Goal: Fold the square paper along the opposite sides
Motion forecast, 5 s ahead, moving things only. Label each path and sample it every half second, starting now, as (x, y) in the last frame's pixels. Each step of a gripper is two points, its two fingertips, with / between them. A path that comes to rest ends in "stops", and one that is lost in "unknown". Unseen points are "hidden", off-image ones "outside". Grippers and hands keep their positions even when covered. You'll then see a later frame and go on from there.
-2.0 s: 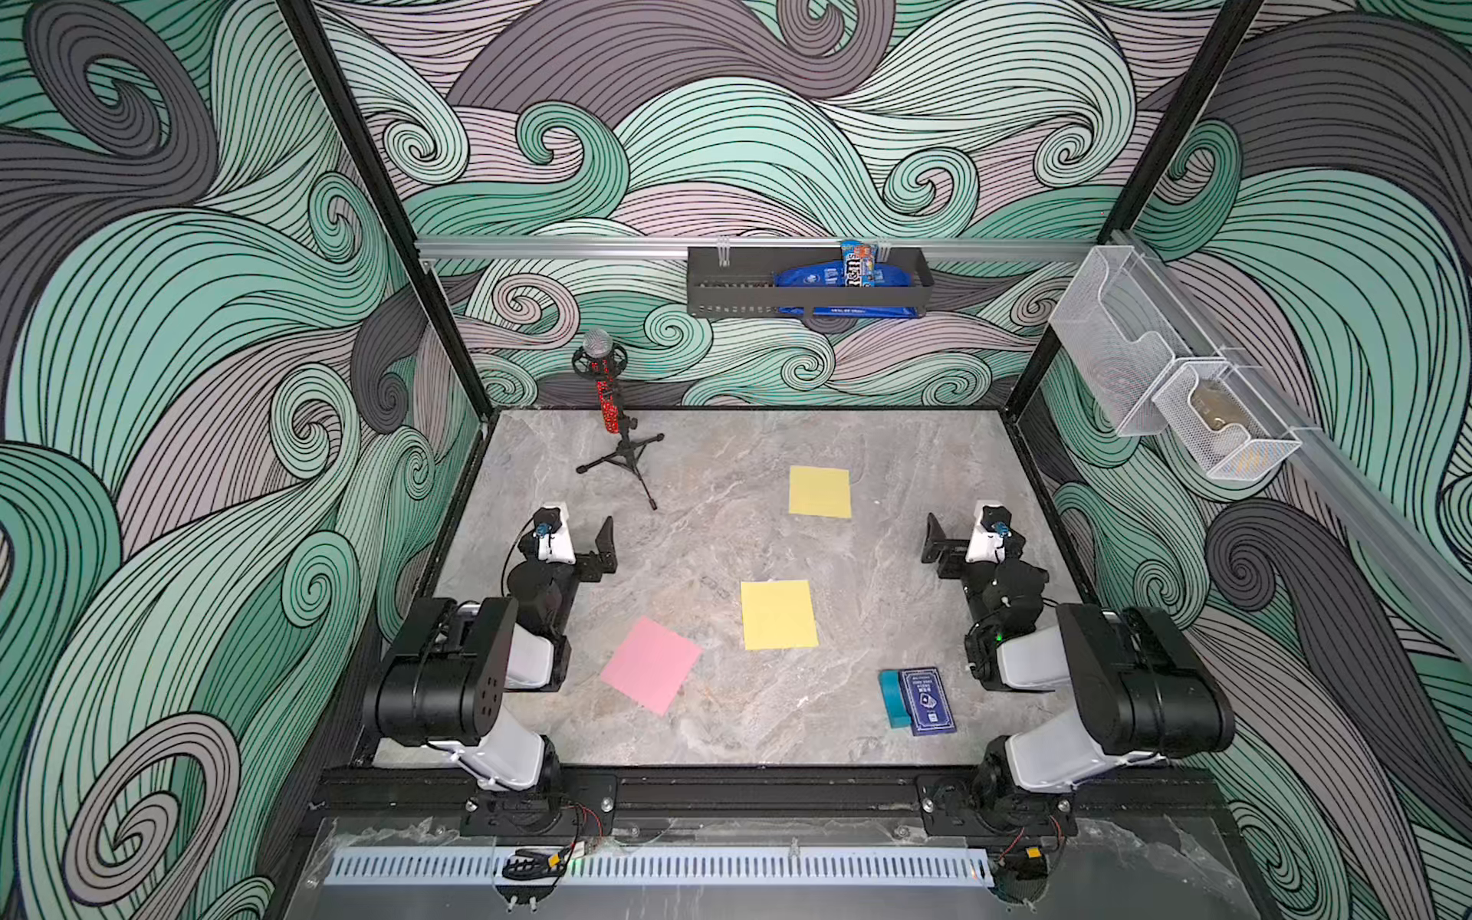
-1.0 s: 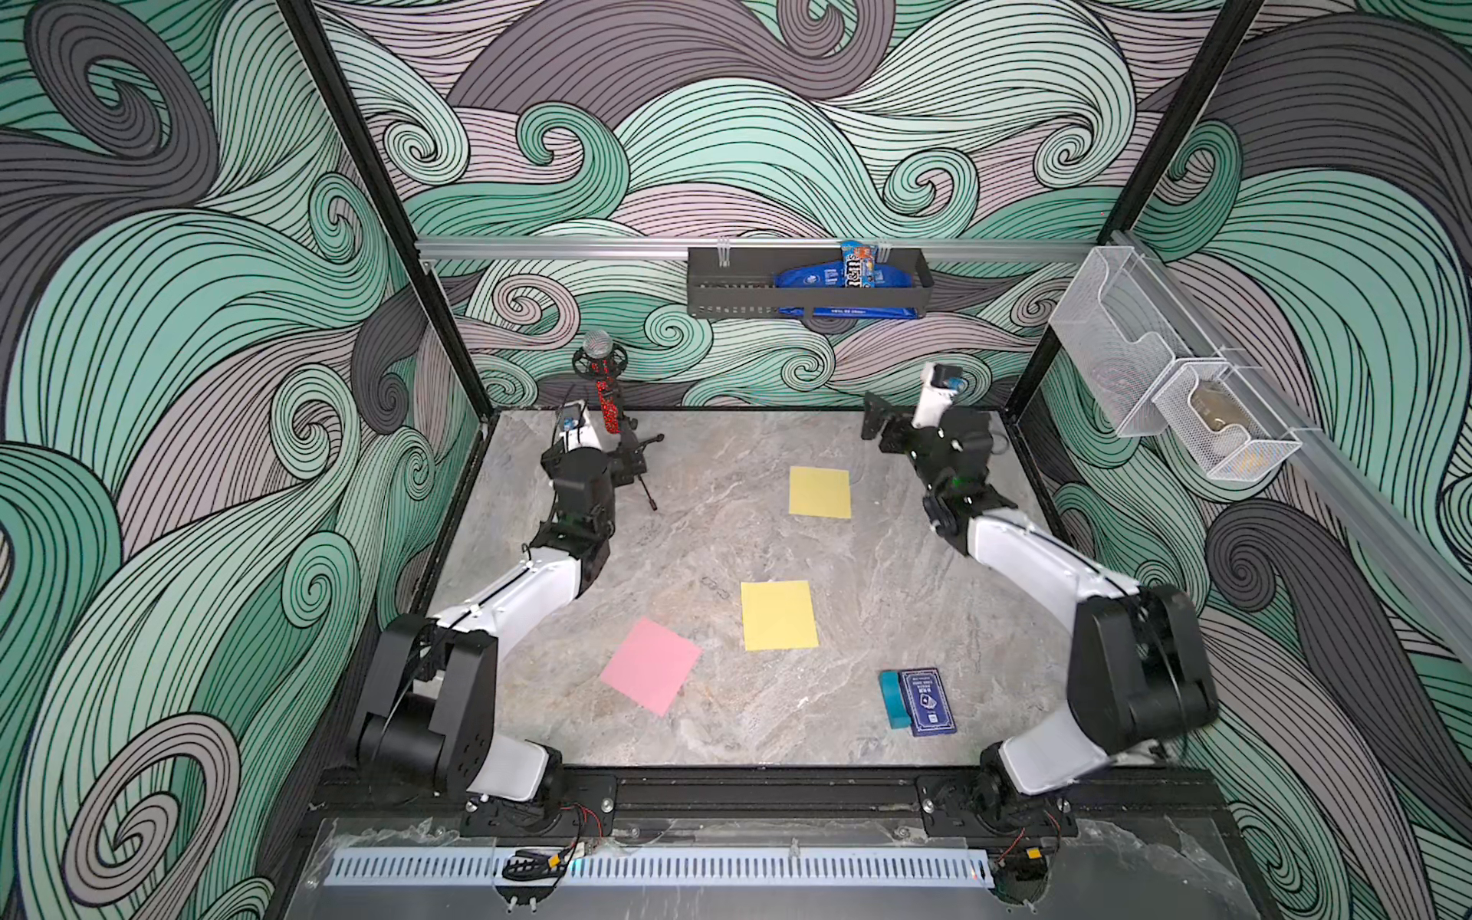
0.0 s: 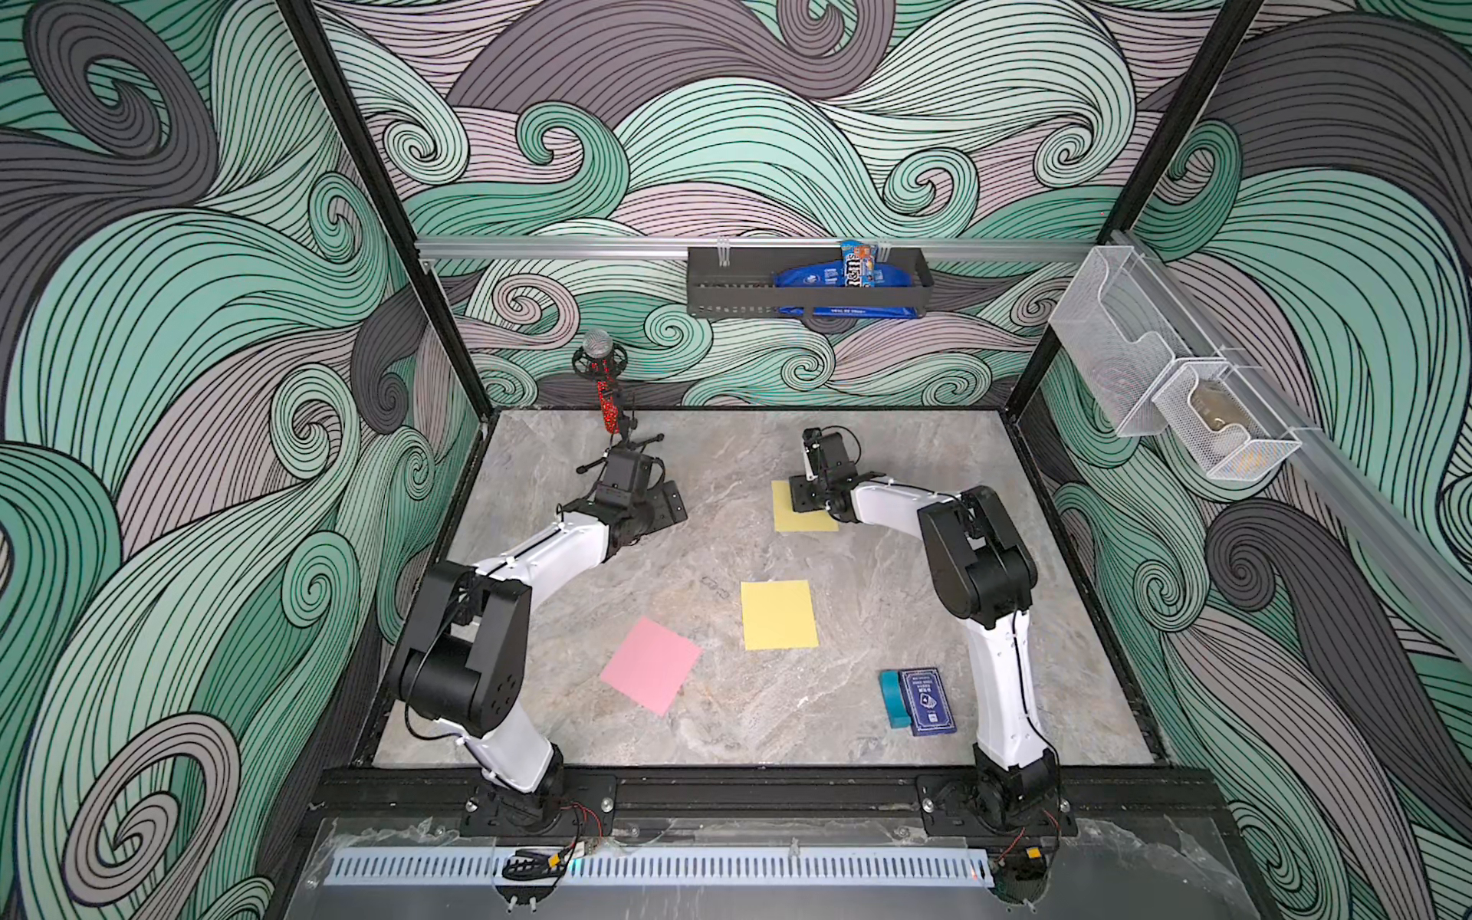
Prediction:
yellow square paper: (805, 506) (777, 515) (763, 520) (762, 520) (757, 518) (752, 519) (749, 524) (746, 504) (749, 490) stops
left gripper: (683, 506)/(669, 488) (697, 512)/(688, 492) (731, 511)/(722, 490) (749, 512)/(741, 492) (758, 511)/(751, 494) (750, 514)/(746, 505) (741, 517)/(738, 510) (741, 497)/(738, 492) (744, 483)/(742, 478) stops
right gripper: (794, 504)/(796, 483) (764, 507)/(763, 485) (767, 489)/(767, 466) (777, 515)/(779, 497) (771, 533)/(775, 515) (757, 538)/(762, 521) (763, 532)/(765, 514) (779, 524)/(775, 507) (778, 516)/(770, 499) (770, 511)/(763, 495) (769, 507)/(765, 496)

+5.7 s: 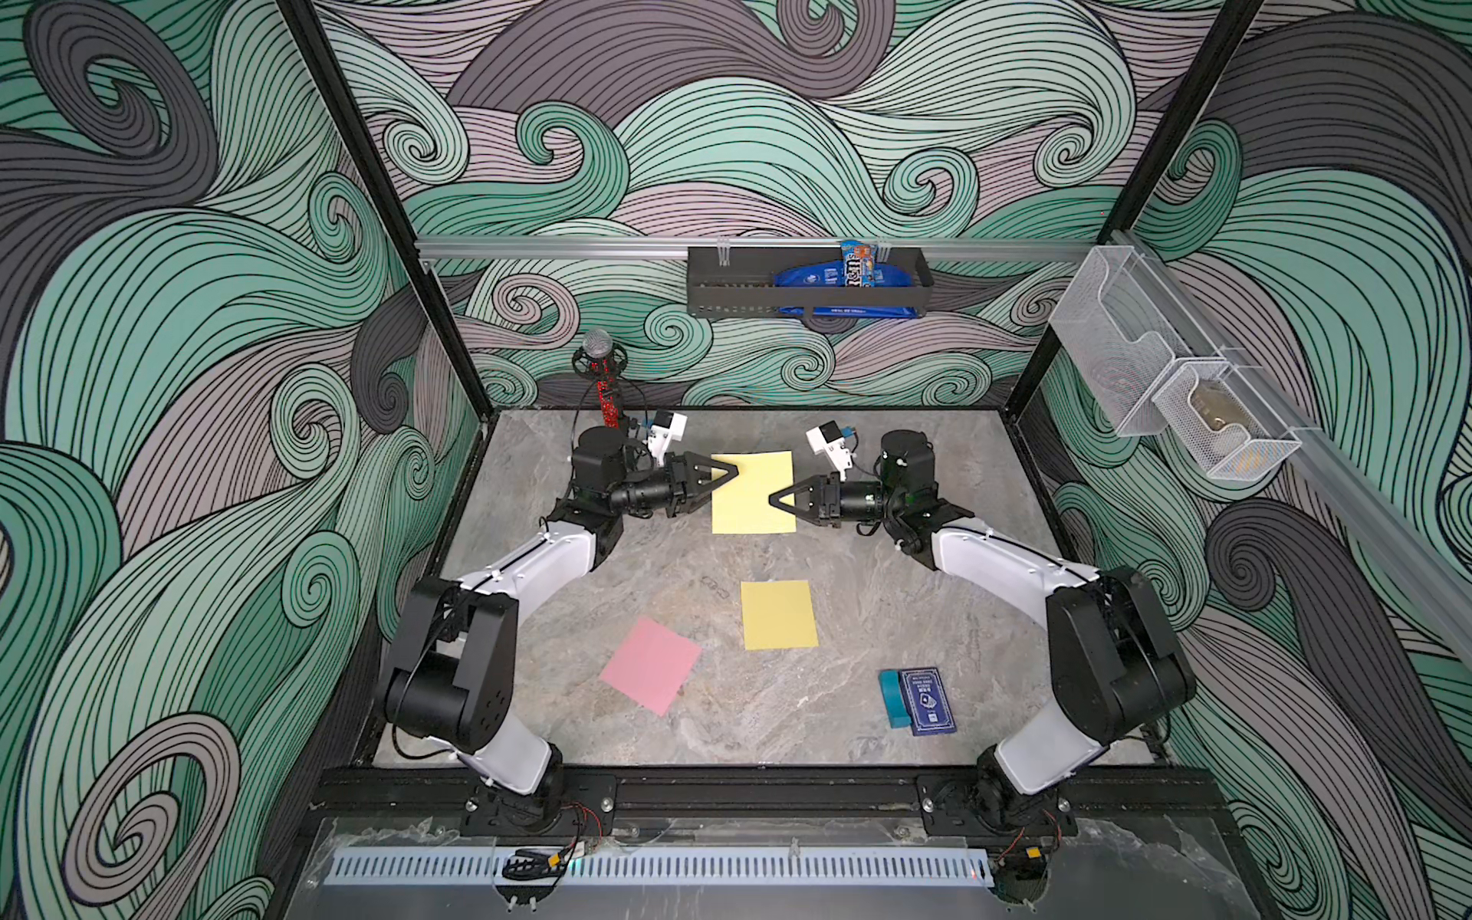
right gripper: (768, 501)/(768, 497) (777, 499)/(777, 495) (777, 506)/(777, 501) (779, 491)/(779, 486) (778, 498)/(778, 492) (787, 500)/(787, 493) (796, 493)/(796, 485) (786, 494)/(786, 487) (778, 492)/(778, 485) (770, 490)/(770, 483) (752, 495)/(752, 490)

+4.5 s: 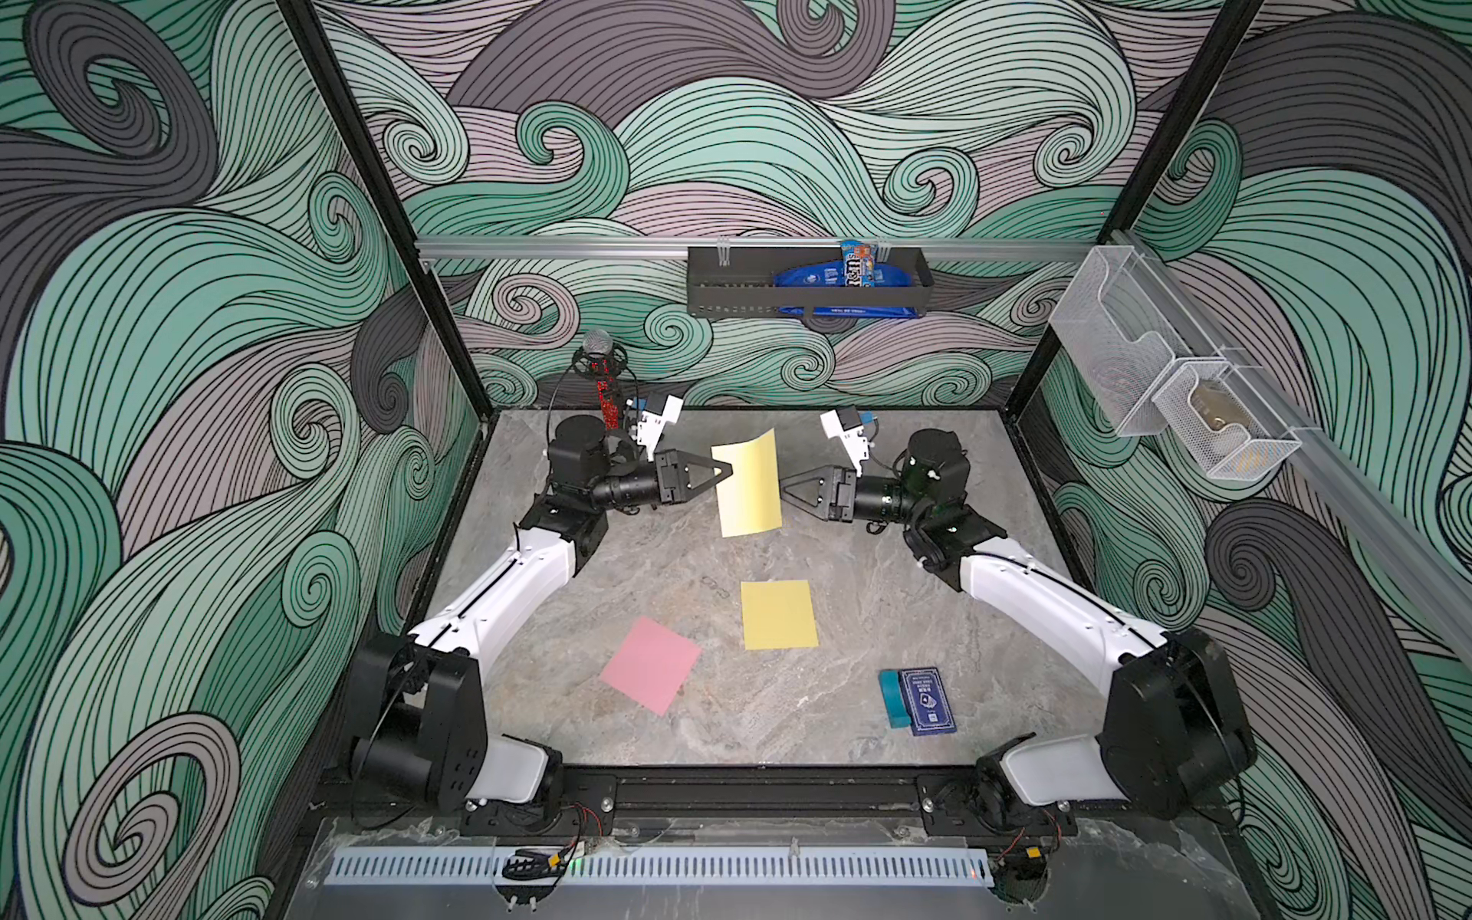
yellow square paper: (747, 483) (741, 483) (738, 486) (738, 488) (738, 488) (738, 488) (738, 489) (737, 487) (737, 484) (730, 495) (715, 526)
left gripper: (734, 472)/(734, 467) (734, 470)/(734, 465) (731, 469)/(731, 465) (728, 472)/(728, 463) (723, 478)/(723, 462) (717, 483)/(717, 463) (714, 483)/(715, 465) (709, 486)/(711, 470) (704, 488)/(708, 474) (700, 500)/(704, 487) (696, 526)/(698, 516)
right gripper: (770, 490)/(770, 483) (752, 495)/(752, 490) (741, 502)/(741, 498) (737, 505)/(737, 500) (734, 504)/(734, 499) (731, 505)/(731, 500) (731, 508)/(731, 503) (730, 504)/(730, 500) (730, 501)/(730, 496) (731, 510)/(733, 502) (736, 537)/(742, 520)

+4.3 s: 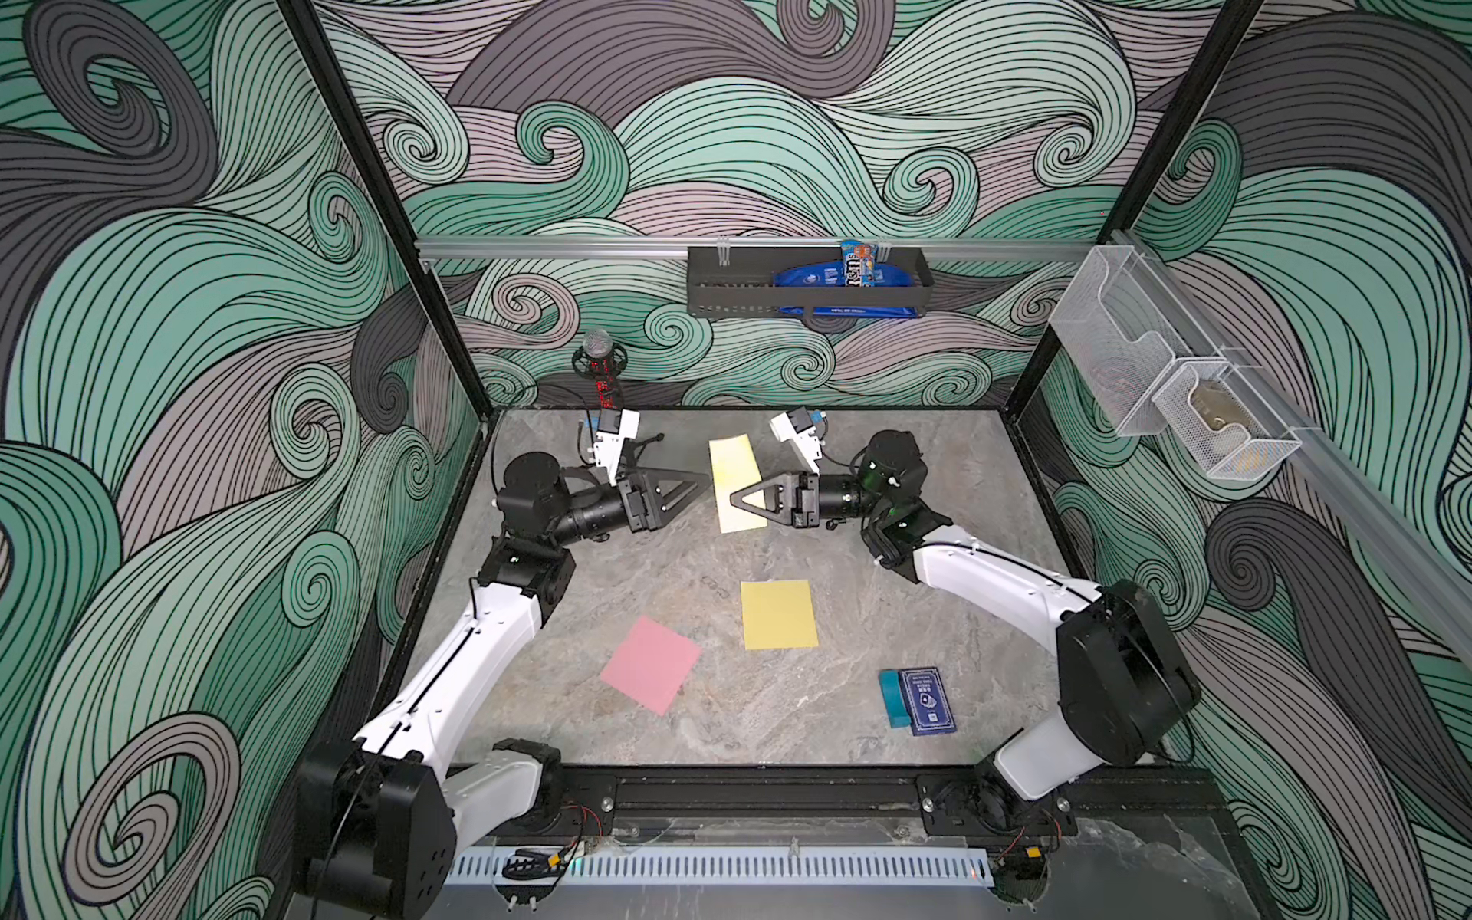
yellow square paper: (736, 483) (721, 514) (705, 544) (690, 575) (690, 586) (695, 591) stops
left gripper: (702, 490)/(706, 476) (698, 516)/(700, 504) (694, 542)/(694, 533) (690, 568)/(688, 561) (684, 578)/(682, 571) (690, 580)/(688, 573) stops
right gripper: (729, 499)/(729, 495) (734, 526)/(738, 513) (738, 553)/(748, 531) (743, 580)/(757, 550) (701, 580)/(711, 554) (703, 577)/(711, 557) (716, 573)/(722, 561) (725, 569)/(729, 562) (726, 566)/(729, 559) (726, 563)/(729, 556) (716, 556)/(719, 551)

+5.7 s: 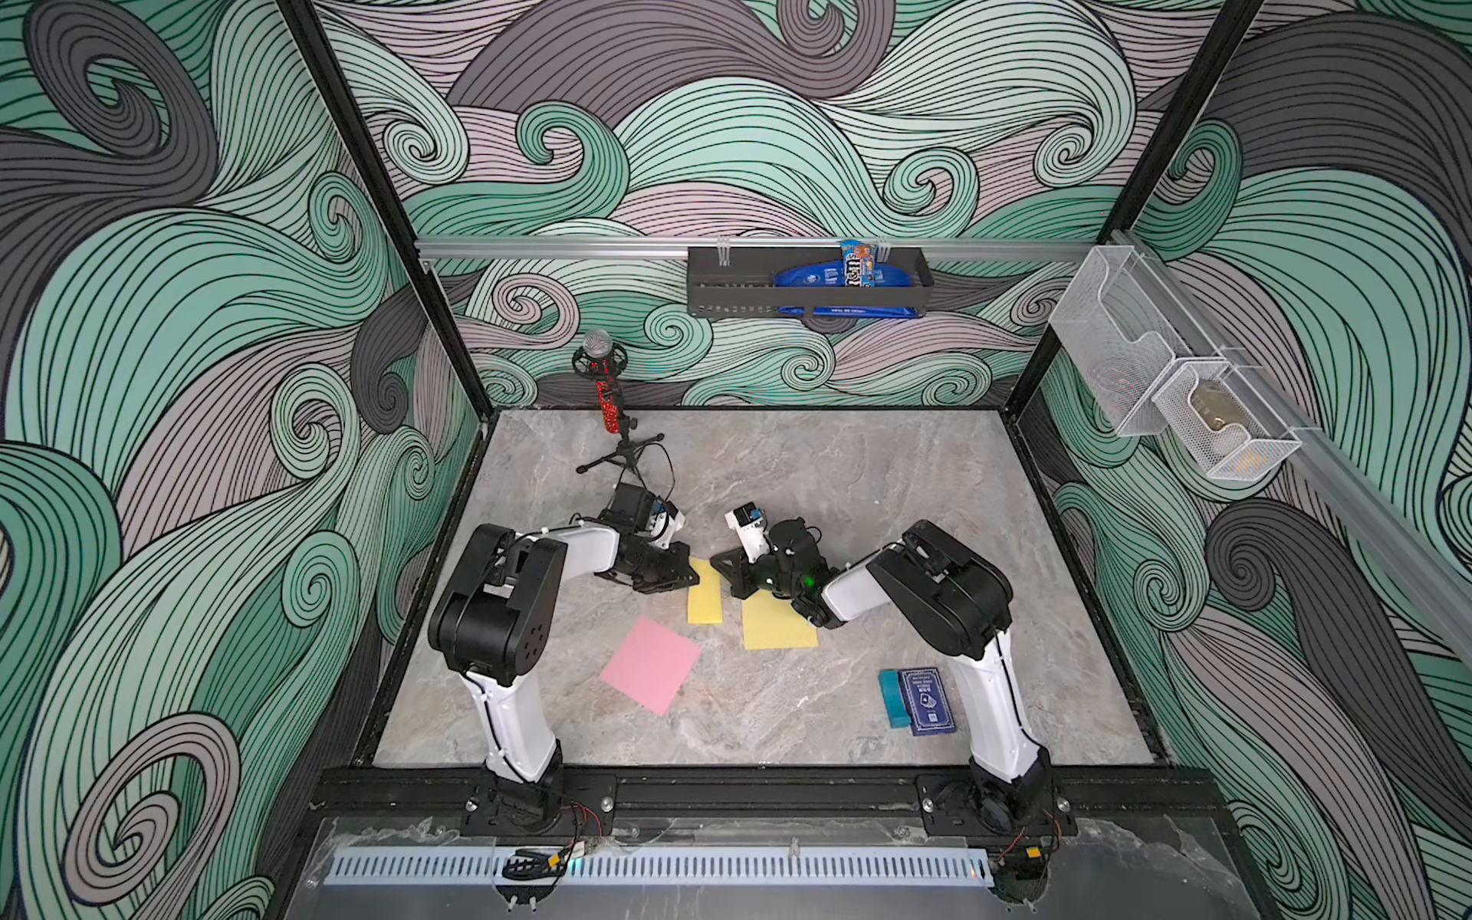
right gripper: (711, 563)/(713, 557) (706, 566)/(711, 559) (711, 598)/(715, 591) (718, 611)/(721, 604) (716, 616)/(721, 609) (697, 602)/(702, 595) (712, 610)/(717, 603) (719, 608)/(724, 601) (687, 558)/(692, 553) stops

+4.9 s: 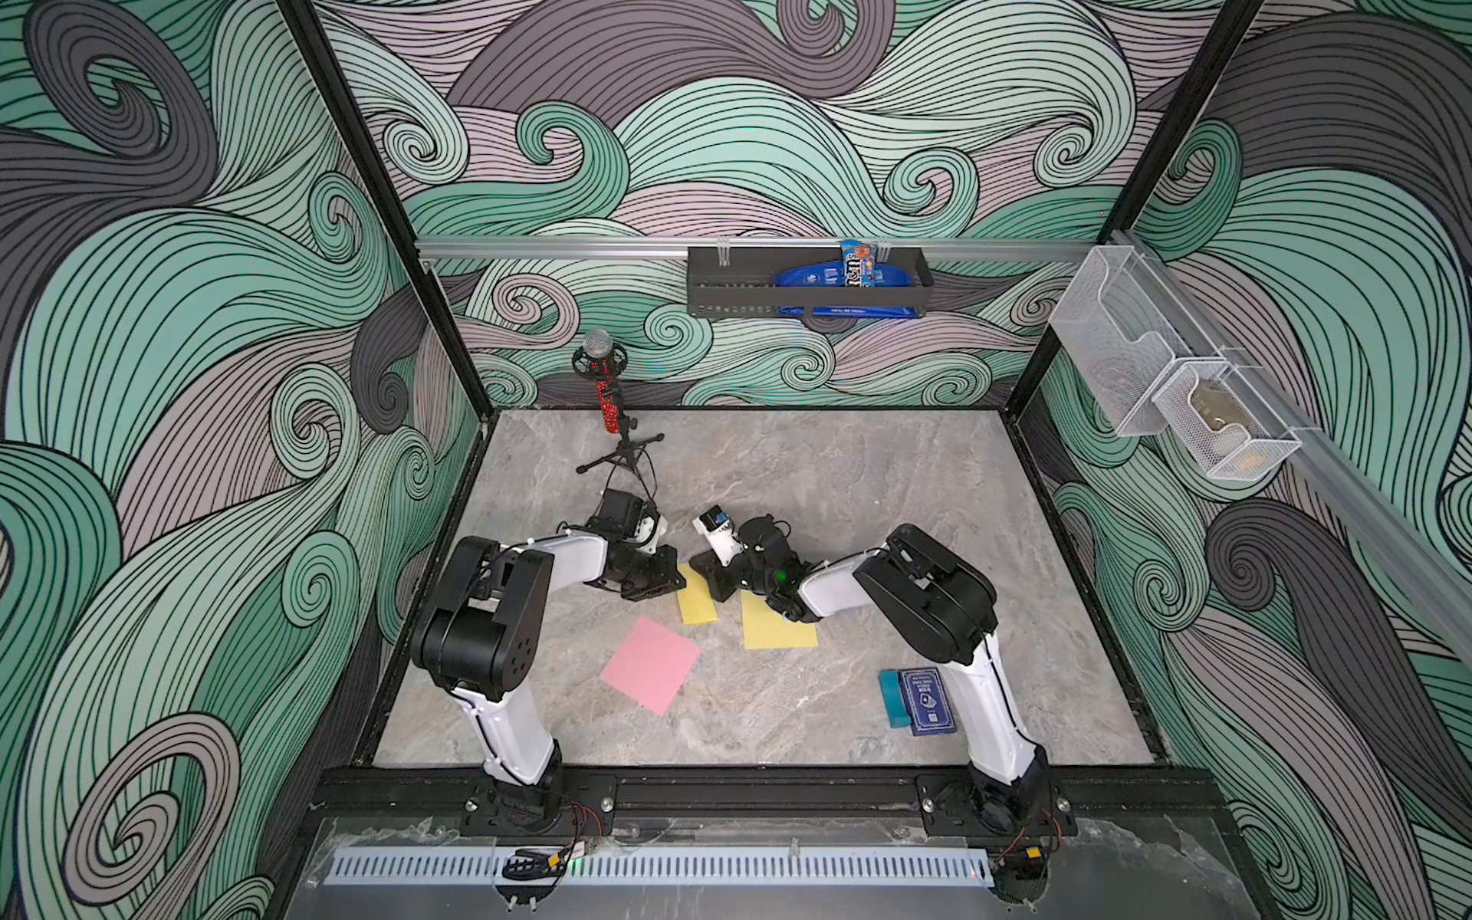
right gripper: (690, 563)/(695, 557) (689, 570)/(694, 563) (688, 576)/(693, 569) (692, 584)/(697, 577) (697, 591)/(702, 585) (697, 593)/(702, 586) (695, 609)/(699, 603) (712, 623)/(716, 616) (706, 601)/(711, 595) (691, 563)/(695, 557) (702, 575)/(706, 568)

